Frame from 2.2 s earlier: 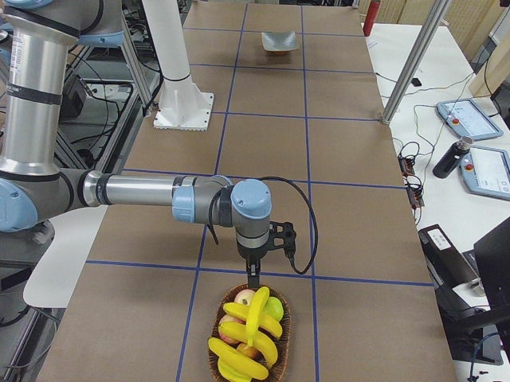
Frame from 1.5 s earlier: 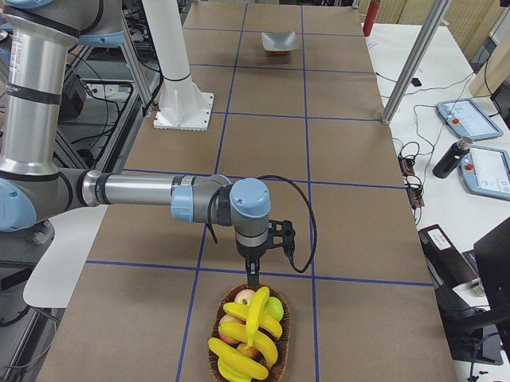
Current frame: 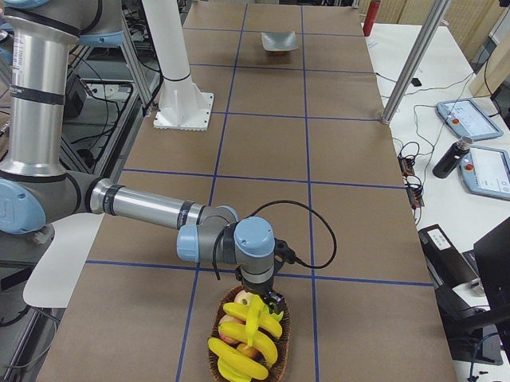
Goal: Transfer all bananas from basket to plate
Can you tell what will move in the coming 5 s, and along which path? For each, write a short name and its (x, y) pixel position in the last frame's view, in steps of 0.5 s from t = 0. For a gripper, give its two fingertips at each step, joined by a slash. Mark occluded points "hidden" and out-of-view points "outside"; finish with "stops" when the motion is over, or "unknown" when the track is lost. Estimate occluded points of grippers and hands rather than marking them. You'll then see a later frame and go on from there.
yellow banana: (255, 314) (255, 314) (257, 307) (261, 296) (265, 284) (277, 263) (298, 233) (316, 191) (325, 142) (325, 97) (318, 74)
robot's left gripper: outside outside outside outside outside outside outside (309, 18)/(301, 20) (305, 38)/(300, 37) (306, 43)/(306, 40) (299, 52)/(305, 47)
robot's right gripper: (250, 294)/(272, 313) (243, 304)/(265, 323) (248, 311)/(259, 320) (257, 301)/(267, 309) (261, 280)/(270, 290) (276, 260)/(282, 271) (296, 226)/(301, 237) (312, 185)/(315, 196) (321, 138)/(323, 148) (320, 93)/(320, 103) (307, 66)/(307, 75)

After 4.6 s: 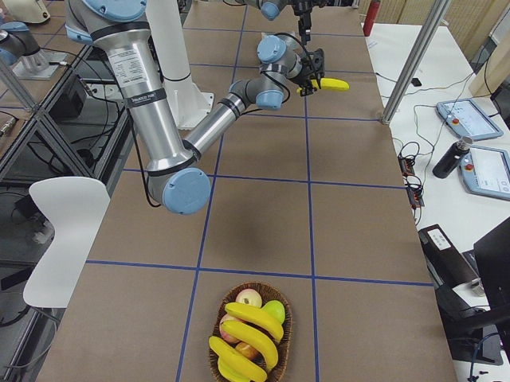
yellow banana: (325, 84) (315, 70) (305, 56) (295, 50) (294, 49) (294, 49) (295, 49) (296, 47) (297, 41) (293, 35) (287, 30)
robot's left gripper: (304, 46)/(307, 42) (298, 52)/(304, 47) (296, 51)/(304, 42) (298, 55)/(307, 47) (293, 60)/(301, 53) (295, 61)/(298, 58) (295, 61)/(299, 58) (299, 60)/(302, 57) (304, 52)/(308, 50) (296, 41)/(299, 40) (288, 37)/(289, 38)
robot's right gripper: (317, 84)/(317, 93) (303, 61)/(303, 71) (290, 52)/(290, 61) (283, 48)/(283, 57) (282, 47)/(283, 55) (282, 47)/(283, 56) (279, 44)/(281, 64) (284, 50)/(286, 71) (294, 78)/(294, 99) (298, 124)/(298, 145) (286, 174)/(289, 196)

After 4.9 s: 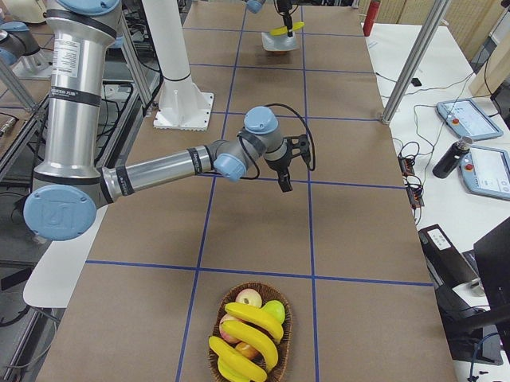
yellow banana: (287, 29) (286, 30) (282, 39) (280, 44) stops
yellow banana: (257, 317) (257, 317) (257, 317) (257, 317) (257, 317) (257, 317) (258, 317) (260, 318) (261, 319) (271, 296) (288, 254)
robot's left gripper: (289, 37)/(290, 37) (287, 37)/(287, 39) (288, 37)/(288, 40) (291, 31)/(289, 36) (293, 24)/(289, 29) stops
robot's right gripper: (288, 167)/(291, 189) (276, 212)/(283, 236) (266, 252)/(274, 280) (257, 273)/(264, 303) (268, 286)/(272, 318) (271, 293)/(270, 324) (267, 300)/(265, 329) (266, 304)/(264, 330) (267, 310)/(267, 324) (276, 307)/(276, 321) (295, 275)/(293, 289)

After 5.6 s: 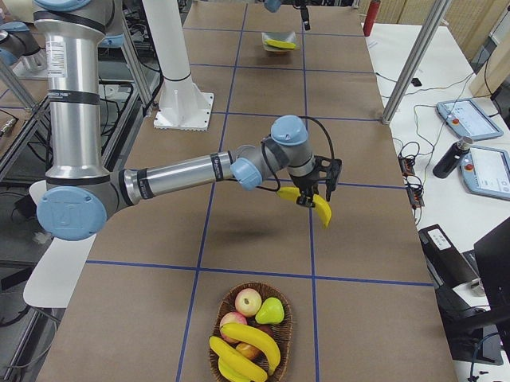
yellow banana: (308, 202) (320, 148) (315, 108) (307, 75) (298, 65) (290, 56) (292, 52) (295, 49) (296, 46) (293, 41) (291, 37)
robot's left gripper: (307, 30)/(306, 31) (297, 41)/(297, 36) (282, 52)/(280, 45) (274, 57)/(271, 49) (273, 57)/(270, 49) (273, 57)/(270, 50) (271, 55)/(270, 52) (273, 56)/(272, 53) (286, 47)/(285, 46) (290, 32)/(288, 33) (284, 26)/(281, 28)
robot's right gripper: (315, 199)/(311, 210) (329, 137)/(325, 147) (324, 89)/(320, 99) (311, 66)/(308, 76) (297, 51)/(295, 62) (292, 48)/(290, 58) (292, 45)/(290, 57) (298, 43)/(294, 66) (309, 71)/(302, 92) (307, 106)/(300, 125) (300, 141)/(297, 161)

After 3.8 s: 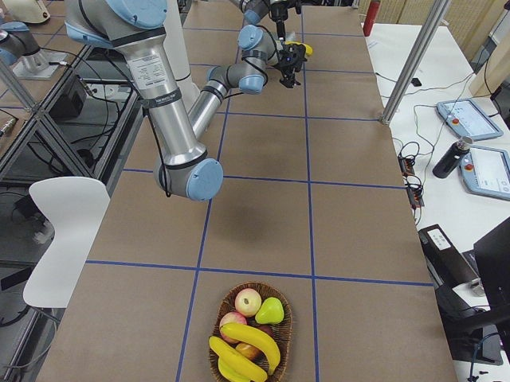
yellow banana: (296, 48) (294, 43) (292, 38) (289, 34) (287, 35) (284, 37) (281, 39) stops
robot's left gripper: (281, 52)/(280, 50) (290, 38)/(288, 39) (286, 27)/(284, 29) (281, 27)/(278, 29) (280, 22)/(272, 28) (281, 21)/(273, 25) stops
robot's right gripper: (305, 59)/(300, 81) (309, 90)/(302, 109) (304, 128)/(299, 147) (292, 163)/(291, 185) (281, 193)/(282, 218) (269, 234)/(273, 262) (261, 278)/(265, 309) (255, 312)/(259, 344) (254, 325)/(256, 357) (255, 324)/(256, 353) (255, 332)/(256, 350)

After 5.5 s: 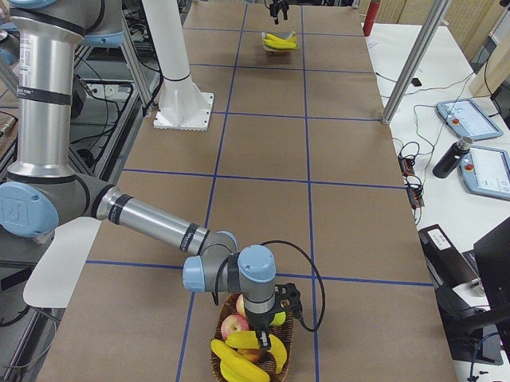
curved yellow banana: (261, 344) (280, 297) (300, 251) (312, 201) (313, 148) (315, 95) (309, 69) (300, 57) (292, 46) stops
robot's left gripper: (284, 20)/(276, 25) (284, 20)/(276, 25) (288, 21)/(280, 25) (294, 30)/(286, 31) (288, 44)/(282, 40) (283, 46)/(277, 40) (280, 45)/(275, 37) (277, 45)/(273, 37) (273, 45)/(268, 37) (271, 45)/(267, 38) (270, 45)/(268, 41)
robot's right gripper: (261, 333)/(264, 347) (284, 305)/(286, 318) (306, 252)/(304, 265) (320, 188)/(317, 199) (330, 127)/(326, 137) (324, 79)/(319, 89) (309, 60)/(305, 70) (299, 43)/(295, 53) (294, 39)/(291, 49) (290, 37)/(287, 47) (288, 34)/(285, 44)

